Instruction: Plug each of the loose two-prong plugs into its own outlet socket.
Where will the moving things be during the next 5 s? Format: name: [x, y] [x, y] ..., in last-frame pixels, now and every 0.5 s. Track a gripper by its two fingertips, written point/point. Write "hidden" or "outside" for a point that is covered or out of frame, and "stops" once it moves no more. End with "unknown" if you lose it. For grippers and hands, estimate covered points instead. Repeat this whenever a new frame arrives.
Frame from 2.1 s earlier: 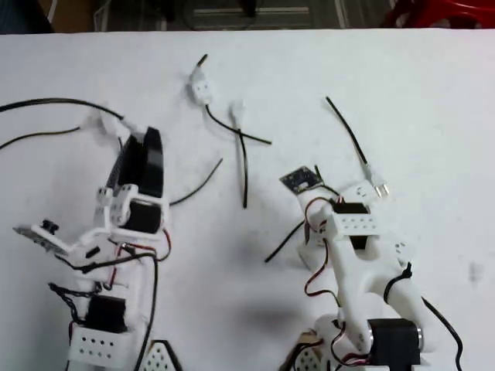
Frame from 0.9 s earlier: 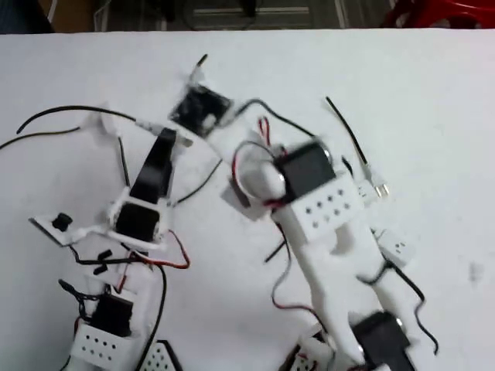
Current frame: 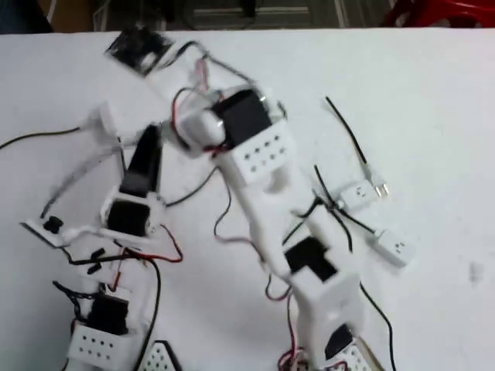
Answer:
white two-prong plug with long black cord: [151, 135] [166, 141] [169, 142] [168, 142] [182, 148] [173, 145] [105, 173] hidden hidden hidden hidden
left gripper: [154, 125]/[152, 132] [175, 131]/[170, 137] [178, 132]/[173, 138] [177, 132]/[172, 138] [191, 140]/[186, 145] [181, 139]/[177, 145] [112, 163]/[101, 174] [0, 225]/[0, 243] outside outside outside
right gripper: [186, 138]/[195, 130] [204, 121]/[214, 114] [254, 115]/[266, 109] [208, 139]/[218, 131] [205, 137]/[215, 128] [281, 120]/[293, 114] [295, 131]/[309, 126] [236, 155]/[252, 148] [128, 220]/[140, 201] [124, 223]/[134, 201] [122, 222]/[132, 201]

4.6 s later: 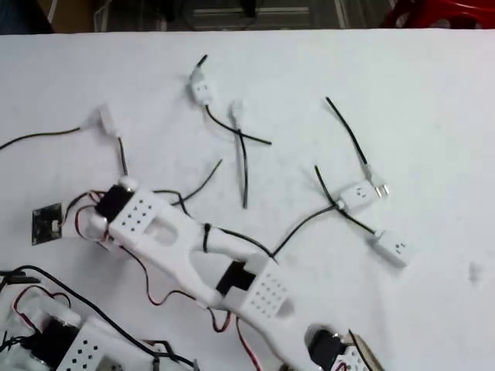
white outlet socket with black cord: hidden hidden [127, 209] hidden [139, 212] [168, 200] [196, 187] [212, 181] stops
left gripper: outside outside outside outside outside outside outside outside [11, 264]/[4, 271] [74, 216]/[66, 220] [140, 204]/[132, 207]
right gripper: [123, 224]/[132, 201] [122, 221]/[131, 201] [128, 218]/[136, 201] [122, 219]/[131, 203] [135, 218]/[144, 205] [162, 202]/[174, 197] [189, 185]/[204, 189] [201, 175]/[223, 185] [213, 130]/[237, 136] [355, 89]/[381, 90] [359, 139]/[383, 132]

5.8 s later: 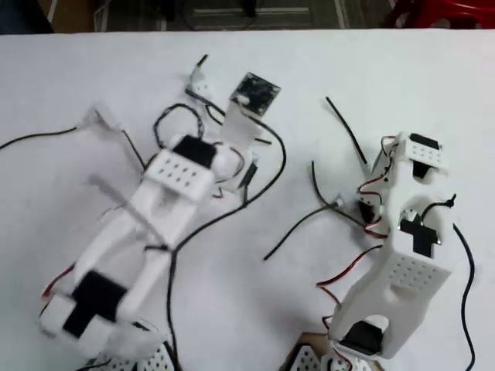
white outlet socket with black cord: [212, 181] [212, 181] [212, 181] [212, 181] [212, 181] [211, 180] [209, 180] [208, 179] [207, 179] [202, 178] [194, 173]
white outlet socket with black cord: [384, 246] [373, 252] stops
left gripper: [244, 185]/[237, 188] [238, 165]/[231, 165] [229, 170]/[224, 166] [223, 173]/[217, 167] [225, 174]/[219, 168] [226, 174]/[220, 167] [222, 173]/[216, 167] [223, 178]/[214, 168] [225, 186]/[213, 169] [224, 190]/[207, 168] [217, 190]/[196, 165]

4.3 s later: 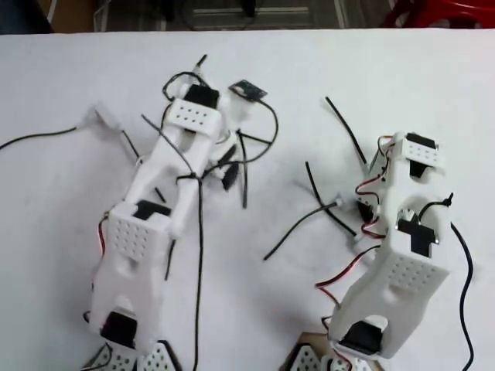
white outlet socket with black cord: [206, 179] [197, 175] [190, 168] [186, 150] [154, 87] [158, 95] [160, 98] stops
left gripper: [227, 190]/[212, 170] [220, 190]/[200, 166] [212, 184]/[191, 161] [200, 159]/[193, 149] [159, 109]/[152, 109] [175, 125]/[150, 121] [172, 100]/[128, 105] [124, 106]/[79, 119] [92, 134]/[53, 149] [124, 154]/[84, 164] [156, 174]/[114, 179]
right gripper: [367, 220]/[386, 199] [367, 220]/[386, 199] [367, 220]/[386, 199] [367, 220]/[386, 199] [367, 220]/[386, 199] [367, 220]/[386, 199] [367, 220]/[386, 199] [367, 220]/[386, 199] [363, 216]/[383, 198] [354, 208]/[374, 195] [344, 200]/[366, 191]

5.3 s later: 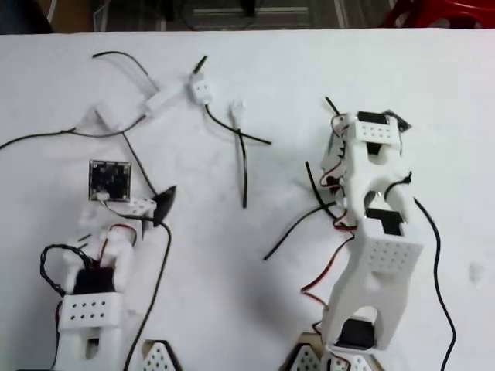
white outlet socket with black cord: [353, 195] [346, 165] [230, 195] [200, 215] [231, 197] [251, 187] [248, 189] [207, 204] [214, 193] [202, 212] [216, 212]
left gripper: [176, 185]/[133, 188] [176, 185]/[133, 188] [138, 172]/[93, 178] [122, 165]/[79, 176] [126, 165]/[83, 175] [131, 165]/[87, 175] [131, 165]/[87, 175] [131, 165]/[87, 175] [129, 165]/[85, 175] [111, 171]/[72, 183] [61, 189]/[39, 207]
right gripper: [339, 195]/[360, 189] [333, 165]/[353, 161] [219, 208]/[237, 190] [197, 226]/[213, 207] [261, 178]/[279, 164] [300, 149]/[319, 138] [238, 192]/[259, 181] [202, 223]/[215, 200] [207, 212]/[221, 189] [194, 233]/[208, 209] [204, 229]/[219, 208]

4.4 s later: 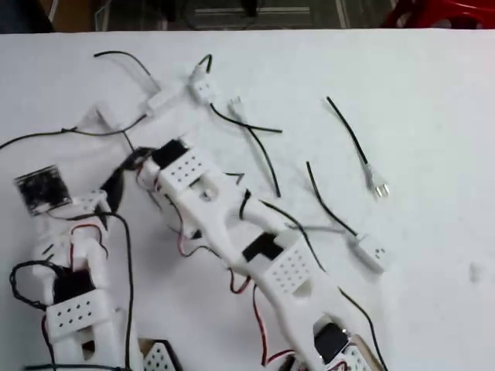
white outlet socket with black cord: [200, 212] [213, 212] [227, 212] [238, 233] [243, 241] [246, 235] [251, 231] [223, 216] [195, 183] [188, 172] [186, 169]
left gripper: [121, 168]/[78, 178] [71, 185]/[46, 202] [22, 203]/[13, 226] outside outside outside outside outside outside outside [31, 215]/[13, 237]
right gripper: [192, 234]/[206, 209] [202, 230]/[217, 208] [212, 226]/[228, 206] [200, 254]/[218, 234] [214, 251]/[230, 231] [232, 230]/[247, 218] [234, 222]/[251, 216] [211, 224]/[228, 209] [186, 190]/[205, 184] [198, 149]/[220, 148] [244, 113]/[269, 115]

